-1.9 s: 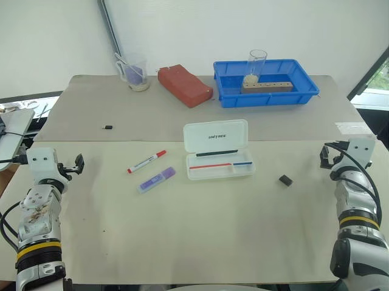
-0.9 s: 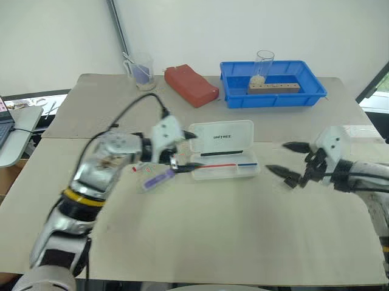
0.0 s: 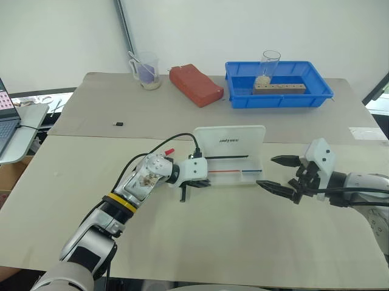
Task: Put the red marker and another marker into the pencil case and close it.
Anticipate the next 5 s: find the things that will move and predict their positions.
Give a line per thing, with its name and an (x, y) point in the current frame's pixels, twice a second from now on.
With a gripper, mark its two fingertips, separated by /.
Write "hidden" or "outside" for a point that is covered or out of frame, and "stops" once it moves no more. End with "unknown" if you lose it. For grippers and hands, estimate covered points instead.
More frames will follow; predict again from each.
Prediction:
translucent white pencil case: (229, 155) (229, 171) (228, 168) (226, 167) (225, 171) stops
white marker with red cap: (156, 159) (156, 159) (156, 159) (156, 159) (156, 159) (156, 159) (156, 159) (159, 155) (175, 138) (215, 160) (223, 179)
left gripper: (211, 185)/(210, 180) (207, 201)/(206, 196) (205, 213)/(209, 187) (196, 177)/(191, 149) (186, 183)/(182, 154) (176, 193)/(173, 163) (161, 164)/(150, 143) (161, 161)/(149, 146) (171, 145)/(165, 135) (208, 165)/(206, 158) (221, 184)/(218, 161)
right gripper: (256, 181)/(270, 159) (250, 192)/(260, 167) (250, 187)/(260, 162) (237, 170)/(249, 147) (228, 182)/(234, 171) (223, 193)/(224, 191) (220, 184)/(224, 175) (217, 161)/(229, 133) (230, 175)/(243, 149) (244, 184)/(256, 158) (245, 181)/(258, 157)

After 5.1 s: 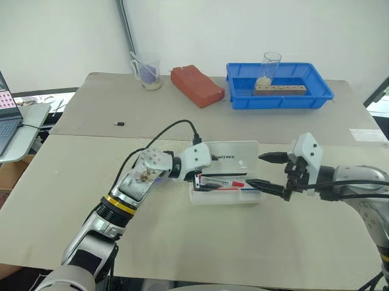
purple highlighter: (165, 176) (165, 176) (167, 176) (208, 183) (219, 192) (217, 196) stops
black eraser: hidden hidden hidden hidden hidden (294, 184) (295, 185) (289, 186) (256, 184) (253, 197) (253, 197)
left gripper: (222, 186)/(219, 159) (167, 190)/(156, 170) (163, 184)/(157, 176) (196, 190)/(195, 178) (209, 198)/(207, 186) (213, 206)/(213, 176) (228, 194)/(227, 158) (225, 196)/(225, 160) (213, 207)/(215, 172) (216, 207)/(216, 171) (191, 144)/(184, 132)
right gripper: (245, 180)/(258, 157) (220, 189)/(227, 160) (213, 189)/(218, 158) (236, 193)/(244, 167) (243, 194)/(254, 170) (253, 186)/(267, 165) (284, 191)/(298, 177) (281, 188)/(284, 183) (248, 187)/(249, 182) (246, 198)/(250, 187) (241, 180)/(253, 156)

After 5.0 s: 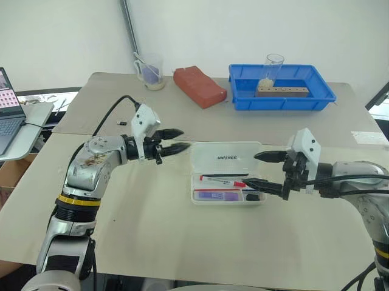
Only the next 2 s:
translucent white pencil case: (226, 173) (230, 175) (232, 183) (230, 190) (229, 190)
left gripper: (191, 144)/(184, 132) (200, 145)/(197, 140) (209, 165)/(208, 162) (202, 187)/(201, 174) (189, 178)/(186, 149)
right gripper: (241, 180)/(253, 156) (236, 170)/(251, 146) (242, 181)/(255, 157) (257, 198)/(268, 174) (264, 193)/(276, 170)

